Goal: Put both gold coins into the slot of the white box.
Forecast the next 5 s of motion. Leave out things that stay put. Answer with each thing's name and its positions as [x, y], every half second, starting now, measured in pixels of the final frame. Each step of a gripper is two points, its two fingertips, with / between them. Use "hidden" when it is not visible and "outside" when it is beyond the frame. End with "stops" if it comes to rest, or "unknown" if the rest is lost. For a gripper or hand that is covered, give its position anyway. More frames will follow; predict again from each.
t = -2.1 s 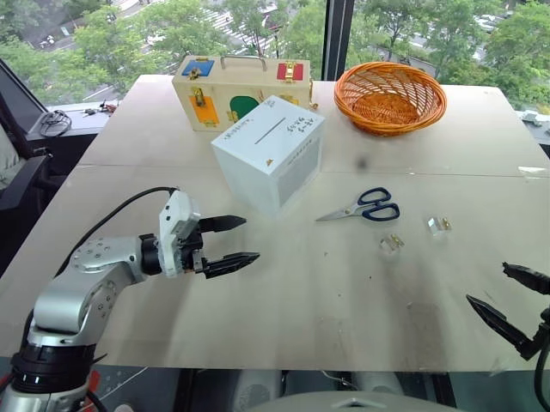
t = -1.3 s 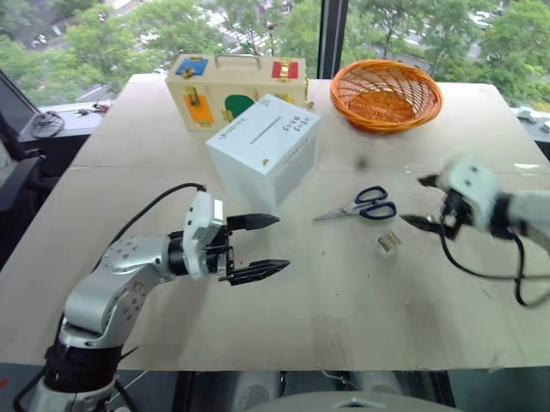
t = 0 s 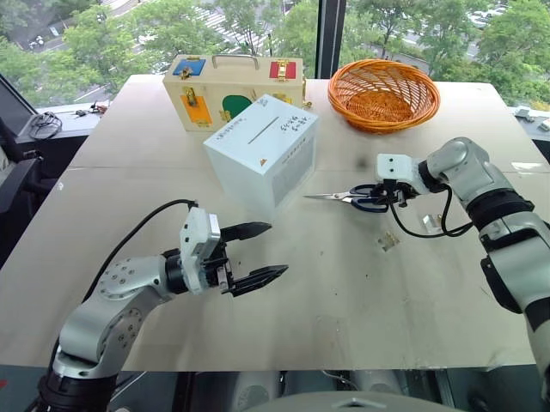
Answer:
blue-handled scissors: [356, 197] [356, 197] [358, 194] [356, 194] [354, 194] [371, 192] [390, 189] [378, 187] stops
left gripper: [272, 226]/[288, 267] [273, 223]/[290, 265] [277, 219]/[293, 260] [278, 217]/[293, 258] [271, 219]/[288, 260] [273, 217]/[290, 258] [286, 214]/[300, 256] [291, 212]/[304, 254] [287, 215]/[301, 257] [283, 218]/[298, 260] [282, 219]/[297, 260]
right gripper: [357, 189]/[351, 201] [365, 188]/[361, 199] [396, 178]/[396, 192] [375, 172]/[369, 192] [361, 184]/[356, 197] [396, 186]/[393, 193] [453, 178]/[445, 188] [447, 172]/[428, 189] [423, 178]/[408, 194] [398, 184]/[388, 198] [390, 186]/[382, 199]

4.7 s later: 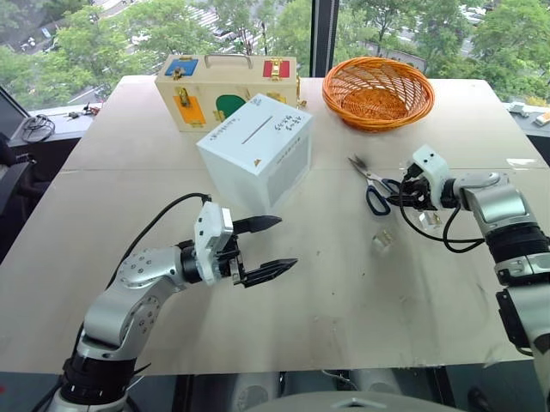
blue-handled scissors: [376, 186] [374, 186] [373, 186] [372, 188] [379, 190] [378, 190] [376, 189] [382, 185] [408, 162] [478, 210] [514, 263]
left gripper: [282, 219]/[297, 260] [282, 219]/[297, 260] [283, 220]/[298, 261] [284, 221]/[300, 263] [284, 220]/[300, 261] [288, 218]/[303, 260] [290, 216]/[304, 259] [288, 218]/[304, 259] [290, 212]/[306, 255] [299, 210]/[313, 254] [308, 211]/[319, 255]
right gripper: [394, 185]/[385, 199] [388, 186]/[379, 199] [382, 187]/[376, 198] [379, 187]/[375, 197] [394, 185]/[391, 191] [402, 179]/[391, 188] [392, 173]/[373, 186] [374, 165]/[360, 177] [393, 141]/[388, 147] [460, 186]/[458, 190] [508, 219]/[495, 221]

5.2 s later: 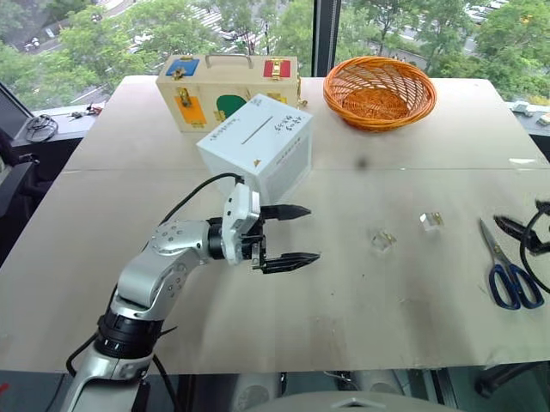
gold coin: [442, 221] [442, 221] [441, 220] [438, 219] [437, 215] [395, 183] [353, 191] [351, 192] [348, 193] [322, 162] [265, 87]
left gripper: [311, 211]/[320, 256] [310, 205]/[320, 250] [309, 204]/[319, 249] [305, 206]/[315, 250] [301, 207]/[312, 250] [322, 185]/[332, 216] [340, 184]/[341, 193] [340, 187]/[342, 194] [340, 191]/[342, 196] [316, 161]/[317, 164] [261, 87]/[262, 89]
right gripper: [514, 216]/[493, 217] [465, 214]/[451, 220] [443, 214]/[433, 220] [439, 216]/[434, 219] [439, 214]/[436, 217] [398, 181]/[395, 186] [358, 186]/[353, 194] [355, 186]/[349, 196] [352, 187]/[345, 198] [365, 170]/[352, 203] [406, 148]/[378, 201]

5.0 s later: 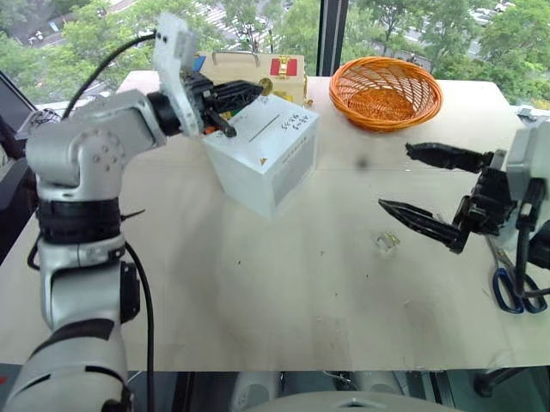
gold coin: [265, 87] [261, 108] [256, 118] [256, 122] [257, 125] hidden hidden hidden hidden hidden hidden
gold coin: [393, 238] [393, 238] [393, 238] [393, 238] [393, 238] [393, 238] hidden hidden [393, 238] [394, 237] [389, 205]
left gripper: [261, 87]/[262, 89] [259, 107]/[260, 110] [256, 120]/[257, 123] [255, 124]/[256, 126] [259, 127]/[260, 130] [270, 124]/[276, 135] [286, 137]/[298, 164] [294, 183]/[306, 223] [298, 211]/[310, 259] [297, 215]/[309, 263] [316, 204]/[324, 236]
right gripper: [406, 148]/[378, 201] [423, 131]/[391, 190] [419, 138]/[386, 197] [416, 142]/[384, 200] [415, 143]/[383, 202] [413, 168]/[383, 214] [409, 209]/[383, 232] [403, 222]/[384, 237] [398, 231]/[385, 240] [394, 234]/[391, 238] [391, 201]/[387, 205]

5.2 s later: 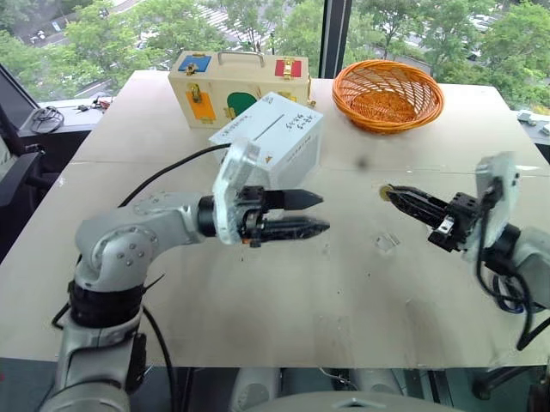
gold coin: [387, 192] [358, 181] [353, 178] [354, 182] [355, 187] [355, 186] [339, 161] [304, 125] [272, 111] [269, 118] hidden
left gripper: [323, 199]/[330, 226] [347, 175]/[351, 191] [351, 175]/[355, 184] [351, 182]/[354, 187] [351, 189]/[353, 193] [352, 188]/[353, 191] [336, 163]/[338, 167] [301, 127]/[302, 130] [270, 112]/[271, 115] [272, 117]/[274, 121] [278, 128]/[285, 138]
right gripper: [389, 187]/[386, 192] [361, 174]/[357, 181] [356, 170]/[352, 177] [356, 173]/[353, 180] [357, 178]/[354, 184] [358, 176]/[354, 183] [378, 166]/[364, 191] [415, 155]/[389, 204] [440, 151]/[410, 209] [440, 150]/[407, 205] [440, 163]/[407, 212]

